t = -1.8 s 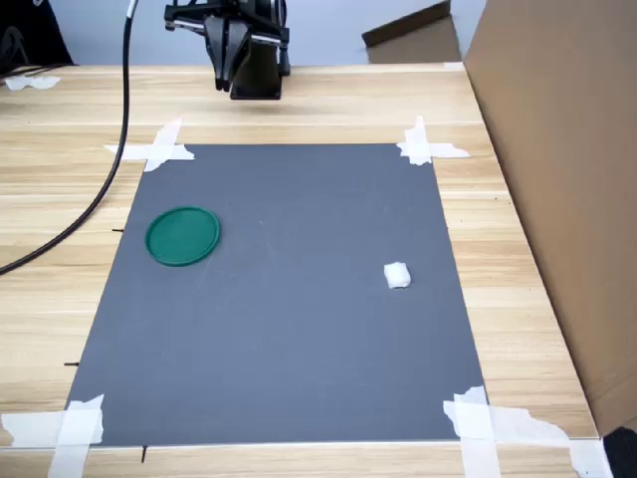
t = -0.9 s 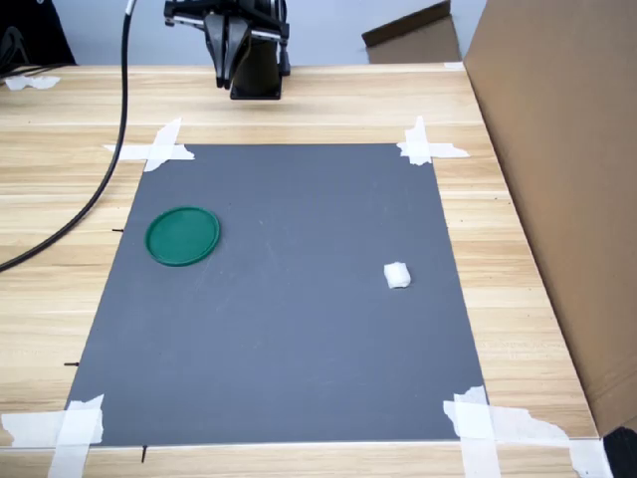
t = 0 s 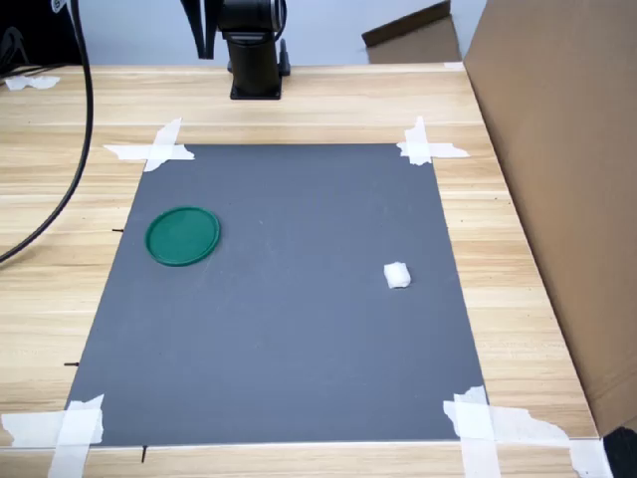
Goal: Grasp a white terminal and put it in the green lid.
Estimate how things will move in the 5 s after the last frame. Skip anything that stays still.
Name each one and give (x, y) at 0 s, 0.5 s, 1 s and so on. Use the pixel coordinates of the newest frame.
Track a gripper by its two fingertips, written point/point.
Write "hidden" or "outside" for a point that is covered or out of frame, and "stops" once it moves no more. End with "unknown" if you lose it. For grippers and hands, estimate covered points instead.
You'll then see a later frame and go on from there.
black robot gripper: (201, 58)/(210, 58) (208, 50)/(217, 48) (258, 82)/(262, 79) (325, 104)/(331, 100) (355, 153)/(360, 149) (414, 174)/(418, 169) (417, 214)/(432, 193) (419, 247)/(442, 213) (411, 254)/(430, 222) (408, 249)/(426, 218) (394, 264)/(412, 232)

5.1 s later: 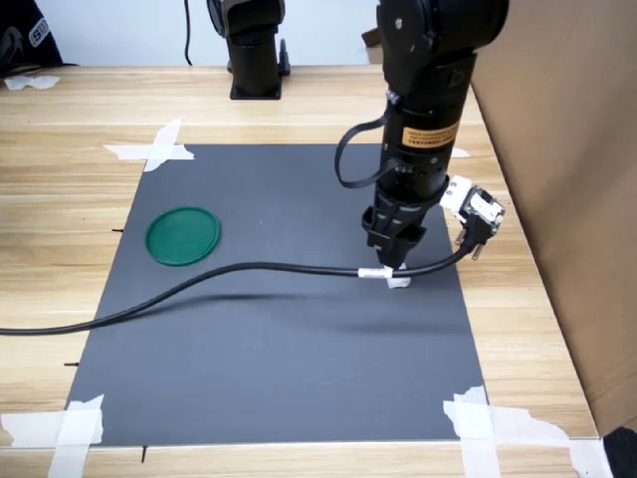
white terminal block: (397, 275) (397, 275) (397, 275) (397, 275) (397, 275) (390, 261) (380, 243) (371, 226) (235, 206) (160, 194) (172, 214)
black robot gripper: (390, 269)/(408, 236) (401, 275)/(415, 241) (401, 285)/(415, 252) (386, 286)/(403, 254) (388, 291)/(404, 260) (381, 279)/(397, 249) (372, 263)/(388, 234) (362, 246)/(378, 218) (223, 226)/(255, 202) (148, 209)/(180, 191) (161, 226)/(191, 209)

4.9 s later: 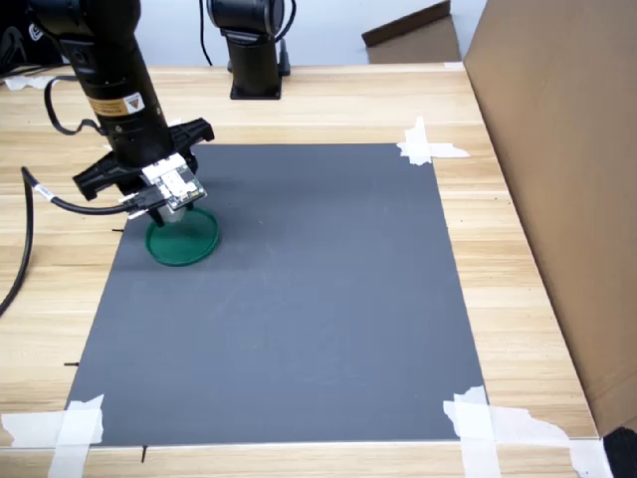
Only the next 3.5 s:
white terminal block: (172, 211) (173, 224) (174, 235) stops
black robot gripper: (161, 225)/(190, 208) (158, 228)/(193, 211) (152, 218)/(186, 203) (138, 151)/(149, 149) (151, 65)/(162, 66) (203, 32)/(213, 33) (229, 58)/(238, 58) (229, 87)/(237, 88)

